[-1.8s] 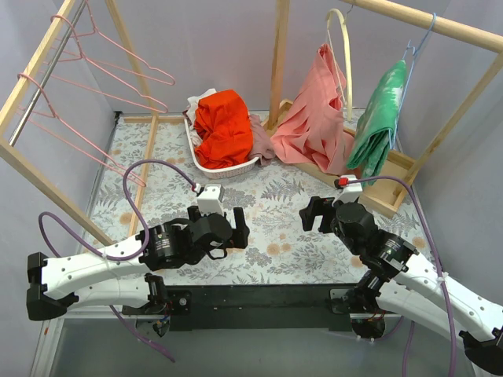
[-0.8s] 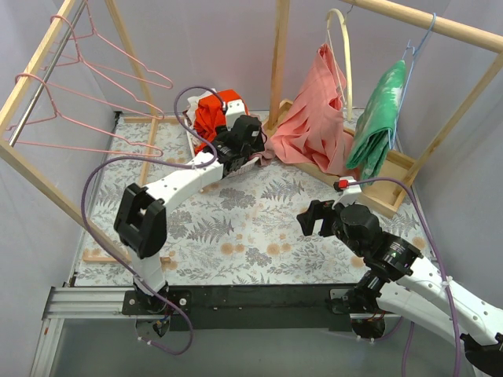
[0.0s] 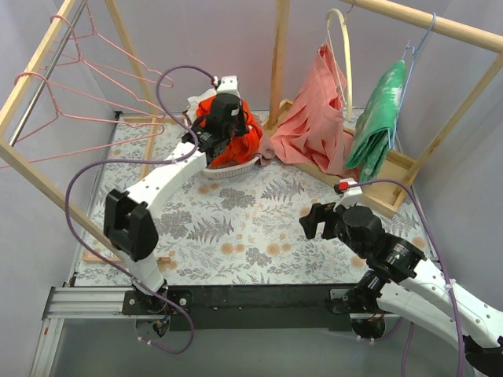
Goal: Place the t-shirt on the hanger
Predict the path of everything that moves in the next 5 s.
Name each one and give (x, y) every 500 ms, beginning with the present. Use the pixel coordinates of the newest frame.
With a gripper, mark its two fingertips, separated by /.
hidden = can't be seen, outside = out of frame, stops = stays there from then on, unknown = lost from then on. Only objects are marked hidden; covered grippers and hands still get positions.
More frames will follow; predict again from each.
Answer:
orange t-shirt: (231, 132) (252, 143) (274, 201) (288, 238) (288, 238) (288, 239) (289, 239) (289, 239) (286, 230) (279, 204) (273, 192)
robot's left gripper: (241, 121)/(243, 121) (254, 94)/(256, 94) (274, 128)/(276, 129) (231, 237)/(245, 235) (251, 239)/(262, 238) (255, 241)/(258, 241) (249, 241)/(250, 241) (237, 241)/(239, 241) (233, 204)/(235, 204) (221, 123)/(223, 123) (231, 151)/(233, 151)
robot's right gripper: (301, 219)/(324, 213) (303, 208)/(328, 202) (309, 191)/(333, 185) (301, 235)/(319, 232) (290, 235)/(305, 233) (278, 222)/(293, 220) (273, 220)/(287, 217) (265, 207)/(274, 205) (280, 174)/(280, 174) (330, 96)/(330, 96) (313, 126)/(313, 126)

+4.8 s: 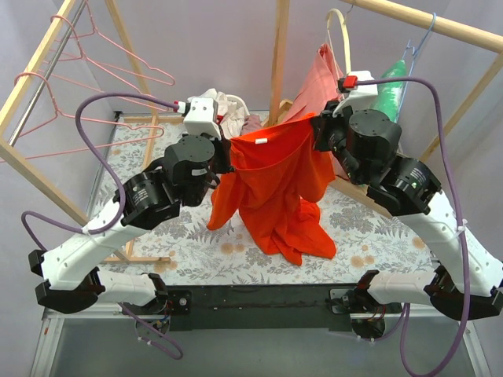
orange t-shirt: (273, 186) (273, 203) (273, 220) stops
pink wire hanger: (106, 51) (106, 51) (106, 51) (106, 51) (106, 51) (103, 53) (105, 50) (109, 42) (131, 42) (162, 57) (210, 103)
robot's left gripper: (227, 141)/(229, 141) (227, 214)/(240, 216) (214, 88)/(245, 80) (165, 63)/(191, 50) (145, 66)/(169, 49) (125, 56)/(147, 36) (131, 58)/(147, 43) (141, 46)/(145, 42) (154, 41)/(157, 39) (183, 55)/(186, 53) (210, 92)/(212, 91)
robot's right gripper: (314, 117)/(314, 117) (308, 214)/(308, 214) (297, 219)/(297, 219) (286, 226)/(286, 226) (284, 229)/(284, 229) (283, 231)/(283, 231) (282, 230)/(282, 230) (282, 229)/(282, 229) (281, 228)/(281, 228) (282, 223)/(282, 223) (289, 217)/(289, 217)

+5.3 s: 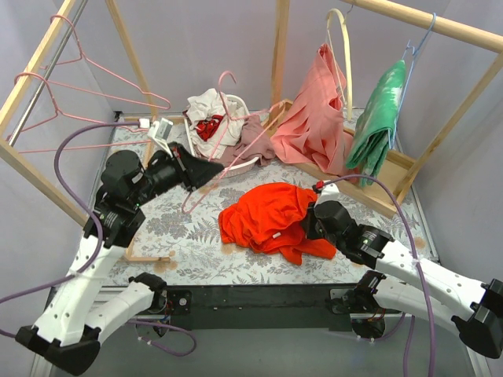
pink wire hanger: (234, 140) (238, 205) (242, 220) (248, 214) (255, 212) (264, 215) (281, 215) (288, 219) (293, 223) stops
robot's left gripper: (222, 165)/(223, 165) (219, 223)/(220, 224) (223, 235)/(224, 236) (231, 228)/(232, 229) (234, 227)/(235, 228) (251, 232)/(252, 233) (269, 232)/(270, 233) (277, 238)/(278, 239) (263, 221)/(275, 225) (251, 245)/(262, 245) (258, 239)/(265, 237)
robot's right gripper: (301, 222)/(301, 222) (315, 208)/(315, 208) (310, 197)/(310, 197) (301, 191)/(301, 191) (271, 177)/(271, 177) (283, 208)/(295, 204) (280, 206)/(294, 199) (290, 202)/(293, 200) (298, 207)/(298, 207) (302, 203)/(302, 203) (304, 201)/(304, 201)

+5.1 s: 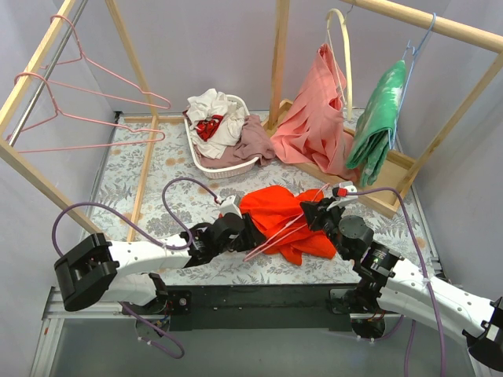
pink wire hanger: (295, 221) (300, 218) (305, 211) (304, 201) (298, 196) (295, 194) (295, 180) (288, 174) (279, 174) (267, 186) (264, 188)
robot's left gripper: (258, 239)/(265, 237) (259, 238)/(261, 237) (256, 235)/(257, 234) (260, 239)/(261, 239) (258, 243)/(259, 243) (252, 241)/(253, 241) (278, 218)/(279, 218) (281, 167)/(282, 167) (263, 180)/(273, 181) (245, 202)/(256, 203) (260, 219)/(268, 220)
robot's right gripper: (304, 201)/(304, 201) (311, 197)/(311, 197) (319, 186)/(319, 186) (322, 171)/(322, 171) (323, 165)/(323, 165) (323, 162)/(323, 162) (306, 157)/(306, 157) (293, 153)/(293, 153) (274, 165)/(274, 165) (266, 165)/(266, 165) (262, 162)/(262, 162)

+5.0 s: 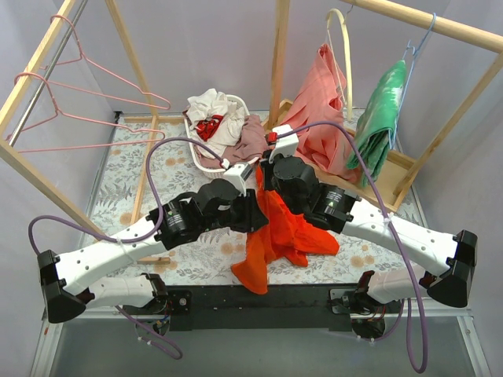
orange t-shirt: (281, 232) (273, 229) (266, 226) (265, 229) (265, 231) (266, 224) (267, 214) (266, 204) (265, 193) (265, 195) (268, 196)
pink wire hanger: (264, 188) (264, 192) (260, 193) (261, 196) (263, 199) (265, 188) (267, 173) (266, 159) (265, 146) (265, 148) (268, 150)
robot's left gripper: (261, 218)/(267, 219) (257, 221)/(261, 222) (245, 201)/(248, 202) (243, 203)/(244, 204) (246, 208)/(247, 209) (239, 196)/(252, 206) (232, 198)/(243, 206) (225, 204)/(227, 205) (213, 189)/(215, 190) (207, 204)/(210, 205) (203, 210)/(213, 215)
robot's right gripper: (262, 163)/(262, 163) (269, 176)/(269, 176) (257, 162)/(268, 155) (263, 173)/(279, 161) (253, 172)/(263, 165) (273, 145)/(273, 145) (273, 131)/(273, 131) (280, 114)/(280, 114) (267, 92)/(267, 92) (260, 112)/(260, 112) (276, 108)/(276, 108)

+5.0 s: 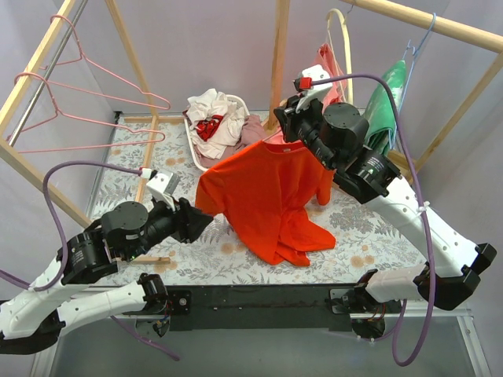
orange t-shirt: (269, 196) (266, 214) (265, 222) (265, 225) (265, 227) (265, 226) (265, 224) (262, 218) (260, 213) (259, 210) (259, 208)
pink wire hanger: (268, 150) (265, 168) (263, 177) (264, 178) (264, 179) (261, 178) (257, 178) (253, 169) (249, 161) (248, 157) (247, 155)
robot's left gripper: (203, 210)/(213, 215) (222, 181)/(236, 190) (242, 198)/(253, 205) (230, 201)/(245, 209) (251, 224)/(255, 226) (253, 225)/(254, 226) (249, 217)/(251, 218) (250, 207)/(252, 208) (240, 200)/(242, 200) (237, 195)/(239, 196) (238, 194)/(240, 195)
robot's right gripper: (276, 108)/(276, 108) (261, 134)/(261, 134) (251, 144)/(251, 144) (247, 149)/(247, 149) (245, 153)/(245, 153) (247, 157)/(247, 157) (246, 157)/(255, 145) (264, 155)/(279, 148) (260, 157)/(277, 146) (272, 137)/(288, 135) (276, 124)/(276, 124)

